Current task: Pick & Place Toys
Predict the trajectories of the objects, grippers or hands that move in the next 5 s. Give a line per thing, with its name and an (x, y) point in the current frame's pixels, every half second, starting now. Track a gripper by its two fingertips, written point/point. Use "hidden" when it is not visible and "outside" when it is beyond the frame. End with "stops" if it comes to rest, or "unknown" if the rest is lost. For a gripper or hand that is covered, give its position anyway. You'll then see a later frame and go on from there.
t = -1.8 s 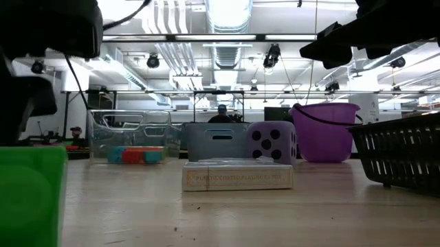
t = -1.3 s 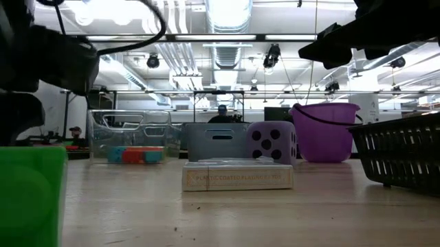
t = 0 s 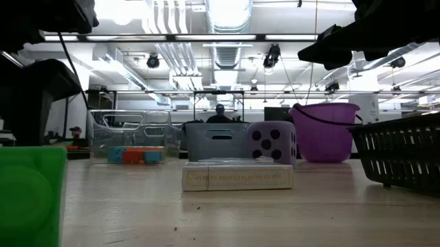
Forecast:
orange-yellow toy block: hidden hidden hidden (58, 176) (60, 176) (71, 174) (84, 162) (97, 149) (115, 128) (153, 74) (145, 89)
robot's left gripper: (32, 146)/outside (22, 181)/outside (34, 185)/outside (15, 182)/(7, 183) (80, 147)/(2, 157) (104, 147)/(9, 159) (95, 181)/(2, 198) (97, 172)/(71, 178) (149, 108)/(137, 107) (168, 49)/(161, 37) (156, 75)/(160, 73)
robot's right gripper: (319, 45)/(299, 57) (317, 47)/(298, 58) (316, 47)/(297, 58) (315, 49)/(297, 60) (315, 51)/(298, 61) (316, 53)/(298, 63) (316, 55)/(298, 64) (317, 57)/(299, 66) stops

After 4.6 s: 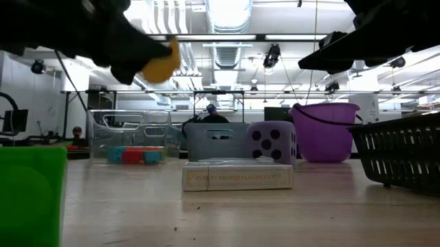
orange-yellow toy block: (161, 63) (141, 96) (136, 140) (136, 149) stops
green toy block: (27, 199) (27, 199) (27, 199) (27, 199) (27, 199) (27, 199) (27, 199) (31, 199) (47, 199) (64, 199) (67, 199)
robot's left gripper: (172, 60)/(170, 53) (148, 89)/(152, 88) (136, 107)/(149, 102) (147, 80)/(138, 60) (25, 42)/outside outside outside outside outside outside outside
robot's right gripper: (317, 57)/(299, 66) (318, 59)/(300, 67) (318, 60)/(300, 68) (318, 60)/(300, 69) (318, 61)/(300, 69) (318, 60)/(301, 70) (319, 61)/(301, 72) (320, 66)/(303, 76) (321, 69)/(304, 79) (323, 72)/(305, 82) (323, 73)/(305, 82)

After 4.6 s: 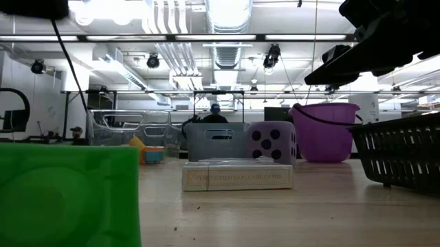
red toy block: hidden hidden (146, 80) (134, 125) (123, 142) stops
robot's left gripper: outside outside (150, 57)/(151, 56) (134, 106)/(143, 98) (145, 81)/(141, 63) (92, 60)/(34, 45) (45, 131)/outside (34, 103)/outside (22, 169)/outside (49, 170)/outside outside
robot's right gripper: (323, 73)/(305, 82) (324, 73)/(306, 82) (322, 70)/(304, 79) (322, 69)/(304, 78) (323, 71)/(305, 80) (324, 75)/(306, 83) (325, 77)/(307, 86) (328, 79)/(309, 88) stops

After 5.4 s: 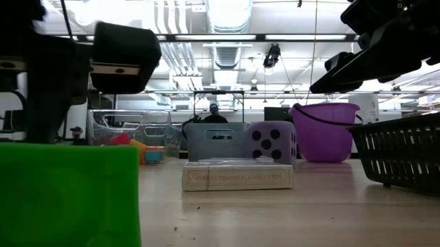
red toy block: (121, 143) (121, 143) (121, 143) (119, 143) (116, 145) (114, 149) stops
pale yellow toy block: hidden hidden (153, 52) (149, 114) (153, 155) stops
green toy block: (67, 199) (67, 199) (67, 199) (67, 199) (67, 199) (67, 199) (67, 199) (67, 199) (66, 200) (52, 182) (24, 161)
robot's left gripper: (30, 193)/outside outside (176, 51)/(177, 48) (144, 101)/(152, 98) (158, 84)/(163, 63) (122, 55)/(96, 5) (120, 43)/outside (129, 54)/outside (54, 173)/outside (68, 184)/(11, 195) (73, 179)/(47, 202)
robot's right gripper: (330, 82)/(311, 91) (330, 82)/(311, 91) (329, 79)/(310, 89) (330, 82)/(311, 91) (330, 82)/(311, 91) (331, 82)/(311, 91) (337, 96)/(318, 104) (347, 114)/(327, 119) (342, 116)/(325, 119) (334, 109)/(319, 113) (329, 107)/(316, 110)

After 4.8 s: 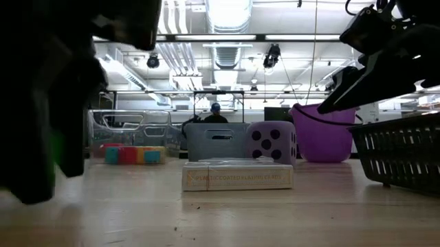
green toy block: (33, 152) (11, 174) (11, 174) (11, 174) hidden hidden (53, 94) (136, 80) (146, 107) (156, 134) (158, 140)
robot's left gripper: (74, 178)/(39, 206) (75, 180)/(50, 198) (69, 92)/(67, 73) outside outside outside (131, 67)/(127, 54) (184, 51)/(183, 42) (158, 85)/(162, 85) (152, 107)/(166, 99) (179, 35)/(171, 8)
robot's right gripper: (331, 108)/(318, 111) (328, 107)/(316, 110) (328, 107)/(316, 110) (329, 107)/(316, 110) (329, 107)/(316, 110) (328, 107)/(316, 110) (327, 104)/(315, 108) (314, 81)/(303, 88) (300, 89)/(290, 94) (293, 92)/(283, 96) (288, 71)/(275, 80)

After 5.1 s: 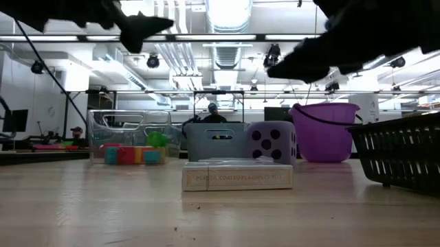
robot's left gripper: (174, 24)/outside (152, 5)/outside (152, 7)/outside (151, 12)/outside (136, 55)/(115, 11) (132, 86)/(141, 69) (130, 88)/(140, 72) stops
robot's right gripper: (281, 63)/(267, 74) (267, 105)/(246, 107) (239, 153)/(222, 145) (242, 131)/(224, 134) (229, 83)/(213, 98) (196, 30)/(186, 62) (196, 60)/(192, 74) (154, 41)/(165, 53) (132, 21)/(148, 37) (150, 35)/(159, 45) (155, 48)/(170, 63)

